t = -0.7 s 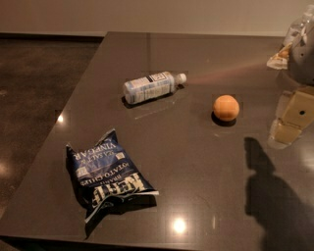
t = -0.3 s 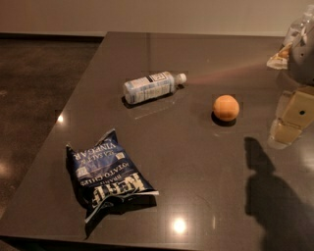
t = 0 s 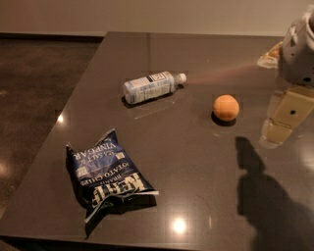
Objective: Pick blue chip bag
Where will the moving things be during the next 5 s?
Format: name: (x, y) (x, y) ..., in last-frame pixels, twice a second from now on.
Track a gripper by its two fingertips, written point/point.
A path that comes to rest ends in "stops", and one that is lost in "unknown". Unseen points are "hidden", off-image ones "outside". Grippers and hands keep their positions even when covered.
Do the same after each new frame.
blue chip bag: (107, 174) (107, 174) (107, 174) (107, 174) (107, 174) (107, 174) (107, 174) (107, 174) (108, 175) (111, 178) (112, 180)
robot gripper: (267, 145)/(259, 64) (243, 145)/(228, 63) (213, 151)/(189, 71) (183, 159)/(149, 83) (163, 168)/(121, 97) (146, 179)/(97, 113) (134, 184)/(83, 122) (127, 183)/(79, 129) (123, 172)/(92, 138) (119, 156)/(108, 146) (125, 140)/(121, 138)

